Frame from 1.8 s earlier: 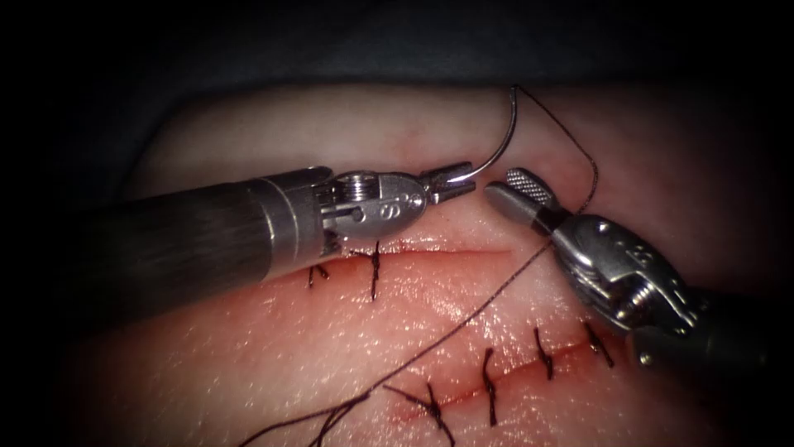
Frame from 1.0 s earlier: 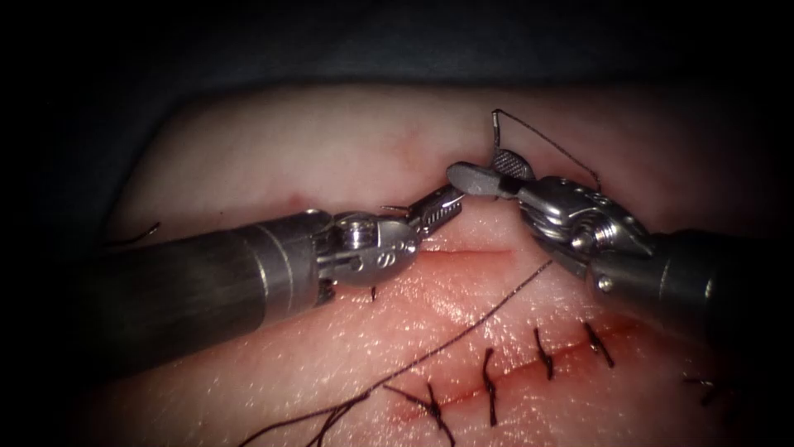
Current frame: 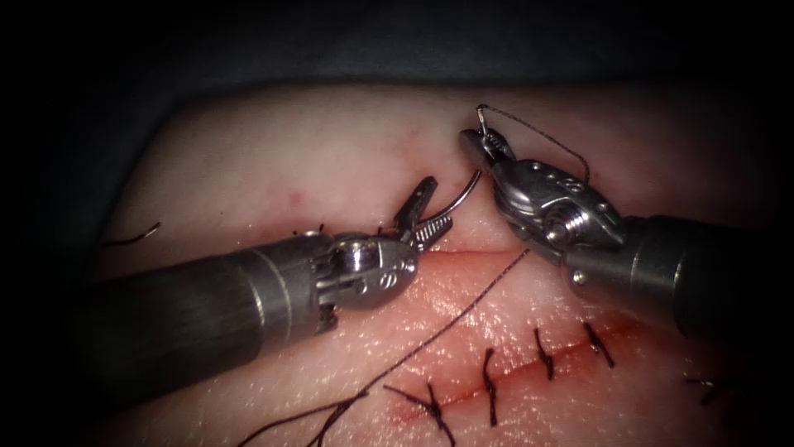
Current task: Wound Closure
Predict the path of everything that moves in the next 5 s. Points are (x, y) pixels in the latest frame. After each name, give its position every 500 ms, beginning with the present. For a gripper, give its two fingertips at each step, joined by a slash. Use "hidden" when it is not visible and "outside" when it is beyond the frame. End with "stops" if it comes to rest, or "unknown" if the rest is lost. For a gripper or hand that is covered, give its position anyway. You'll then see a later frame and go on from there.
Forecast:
curved suture needle: (457, 186) (470, 187) (484, 189) (464, 190) (448, 197) (443, 196) (428, 201) (413, 206) (420, 208) (442, 208) (460, 207)
black suture thread: (488, 289) (482, 291) (476, 293) (461, 289) (450, 288) (447, 288) (438, 293) (429, 298) (432, 302) (442, 304) (449, 306)
left gripper: (433, 180)/(450, 222) (429, 168)/(442, 228) (424, 155)/(433, 235) (431, 150)/(449, 221) (444, 174)/(459, 215) (457, 203)/(460, 215) (443, 206)/(445, 217) (429, 210)/(431, 218) (411, 206)/(417, 240) (392, 199)/(404, 276) (384, 206)/(399, 303)
right gripper: (480, 130)/(463, 134) (484, 121)/(469, 131) (488, 112)/(475, 128) (461, 112)/(450, 132) (438, 119)/(428, 142) (435, 121)/(423, 147) (422, 125)/(404, 161) (410, 130)/(386, 176) (417, 136)/(395, 179) (438, 143)/(423, 175) (452, 150)/(444, 172)

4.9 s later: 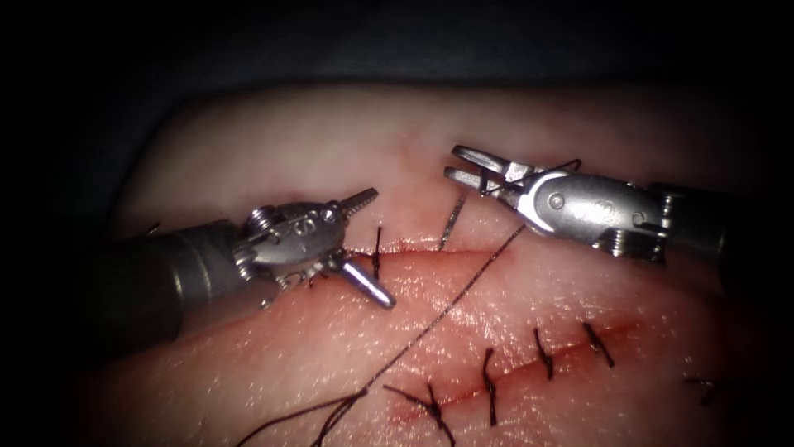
curved suture needle: (460, 207) (458, 204) (449, 205) (440, 207) (437, 213) (435, 236) (435, 268) (422, 283) (410, 294) (405, 298) (418, 297)
black suture thread: (450, 305) (443, 307) (433, 315) (429, 321) (427, 325) (422, 334) (414, 346) (406, 354) (398, 363) stops
left gripper: (376, 192)/(393, 304) (414, 261)/(420, 298) (426, 311)/(427, 319) (424, 318)/(425, 327) (422, 313)/(423, 325) (417, 299)/(422, 324) (416, 303)/(419, 325) (419, 307)/(420, 328) (410, 322)/(413, 342) stops
right gripper: (454, 149)/(445, 171) (446, 153)/(439, 177) (436, 161)/(428, 183) (426, 166)/(419, 187) (423, 175)/(417, 194) (420, 201)/(415, 218) (420, 238)/(415, 254) (403, 252)/(398, 268) (390, 263)/(385, 280) (383, 269)/(379, 286) (397, 267)/(392, 284)

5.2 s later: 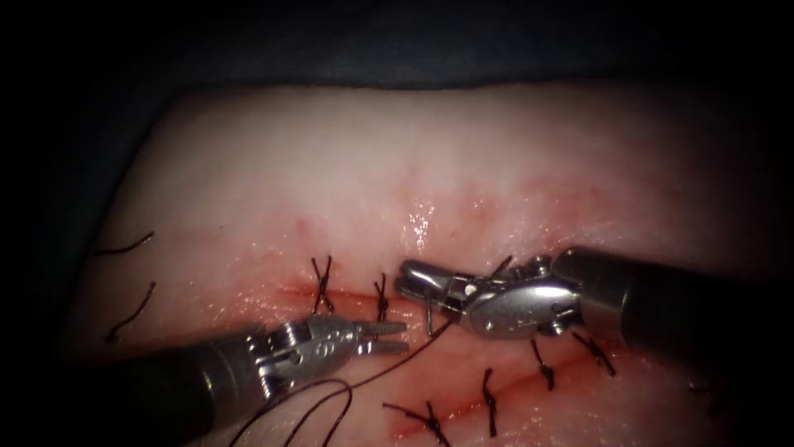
curved suture needle: (423, 297) (413, 293) (414, 297) (413, 302) (417, 274) (421, 246) (422, 232) (418, 232) (415, 234) (411, 251) (403, 280)
black suture thread: (402, 360) (397, 363) (397, 359) (396, 359) (404, 341) (412, 324) (410, 316) (404, 315) (401, 315) (403, 321) (407, 331)
left gripper: (406, 327)/(407, 346) (403, 327)/(406, 348) (402, 328)/(404, 349) (401, 330)/(404, 350) (411, 329)/(414, 349) (421, 327)/(423, 348) (424, 329)/(425, 350) (421, 332)/(421, 353) (416, 335)/(417, 356) (413, 337)/(415, 357) (390, 354)/(393, 376)
right gripper: (403, 266)/(397, 283) (393, 264)/(388, 283) (395, 272)/(390, 289) (393, 279)/(388, 296) (399, 249)/(394, 267) (406, 219)/(400, 238) (403, 201)/(397, 218) (396, 198)/(392, 212) (391, 205)/(387, 218) (387, 234)/(384, 245) (382, 258)/(379, 270)

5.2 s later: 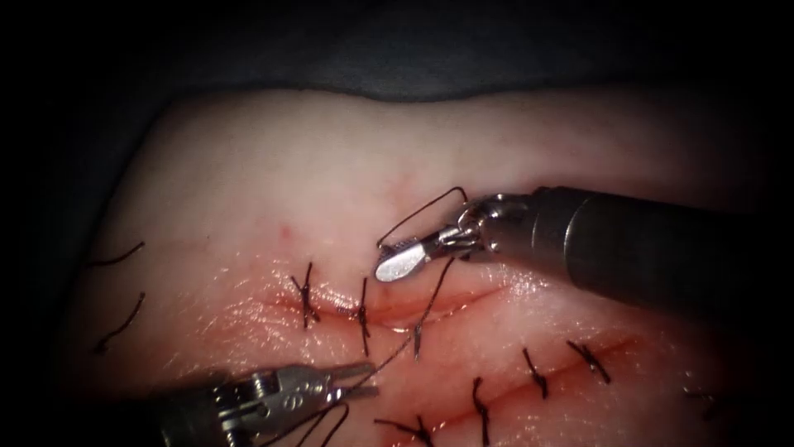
curved suture needle: (399, 292) (411, 276) (417, 263) (422, 252) (429, 252) (413, 296) (412, 296) (413, 287) (418, 272) (422, 271) (414, 264)
black suture thread: (409, 335) (416, 320) (432, 319) (449, 317) (478, 332) (488, 333) (483, 328) (478, 322) (473, 318) stops
left gripper: (375, 366)/(378, 390) (387, 405)/(392, 431) (407, 419)/(413, 442) (419, 425)/(426, 445) (452, 410)/(457, 436) (428, 384)/(442, 427) (395, 332)/(403, 391) (378, 301)/(378, 373) (401, 303)/(392, 377) (439, 282)/(429, 338) (427, 302)/(426, 319)
right gripper: (380, 263)/(377, 276) (382, 232)/(385, 268) (390, 199)/(380, 248) (392, 181)/(386, 195) (423, 194)/(419, 204) (401, 236)/(398, 246) (406, 237)/(390, 265) (422, 237)/(402, 277) (453, 237)/(439, 279) (479, 238)/(466, 282) (481, 245)/(470, 287)

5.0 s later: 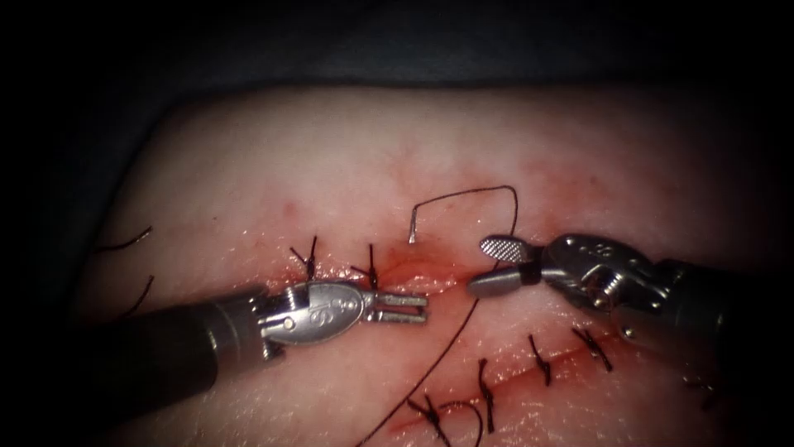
curved suture needle: (414, 264) (422, 287) (410, 324) (400, 264) (400, 134) (400, 32) (393, 46) (355, 158) (337, 211) (329, 226) (352, 257)
black suture thread: (466, 318) (465, 325) (446, 334) (423, 324) (405, 298) (398, 273) (407, 265) (402, 283) (395, 291) (459, 276) (513, 282)
left gripper: (427, 302)/(426, 319) (428, 310)/(425, 325) (410, 337)/(406, 353) (404, 279)/(400, 300) (413, 158)/(412, 184) (411, 42)/(412, 71) (391, 65)/(391, 92) (349, 202)/(349, 226) (330, 256)/(328, 279) (323, 274)/(321, 296) (348, 312)/(346, 331)
right gripper: (481, 245)/(470, 287) (477, 254)/(464, 297) (472, 263)/(459, 306) (474, 269)/(460, 313) (479, 275)/(466, 318) (471, 283)/(457, 328) (427, 310)/(407, 351) (382, 330)/(359, 364) (342, 371)/(336, 380) (499, 354)/(494, 365) (611, 232)/(596, 255)

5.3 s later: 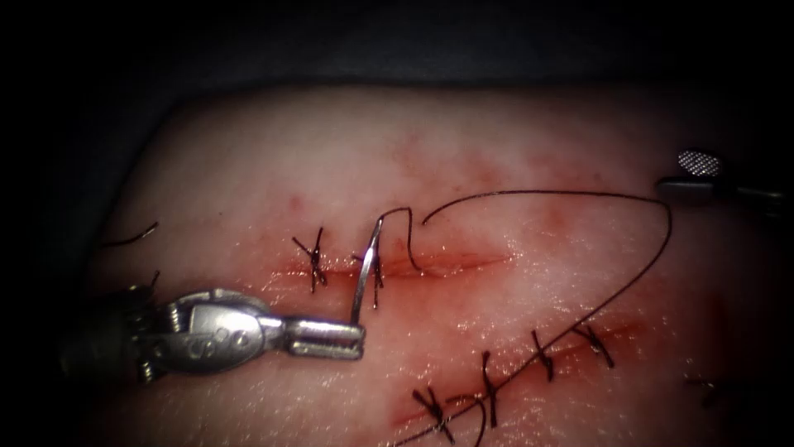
curved suture needle: (366, 276) (380, 278) (399, 262) (406, 253) (414, 250) (420, 250) (423, 256) (427, 266) (432, 276) (442, 286) (452, 296)
left gripper: (363, 334)/(361, 353) (381, 335)/(378, 354) (401, 319)/(399, 337) (408, 309)/(407, 327) (417, 306)/(416, 325) (423, 305)/(423, 325) (417, 289)/(421, 332) (395, 243)/(412, 347) (381, 212)/(406, 353) (398, 234)/(411, 324) (415, 256)/(417, 295)
right gripper: (679, 159)/(658, 189) (688, 158)/(674, 198) (593, 194)/(584, 228) (469, 227)/(461, 253) (436, 224)/(430, 243) (417, 229)/(410, 248) (409, 240)/(402, 256) (410, 245)/(405, 256) (413, 247)/(409, 256) (422, 242)/(420, 255) (431, 238)/(430, 255)

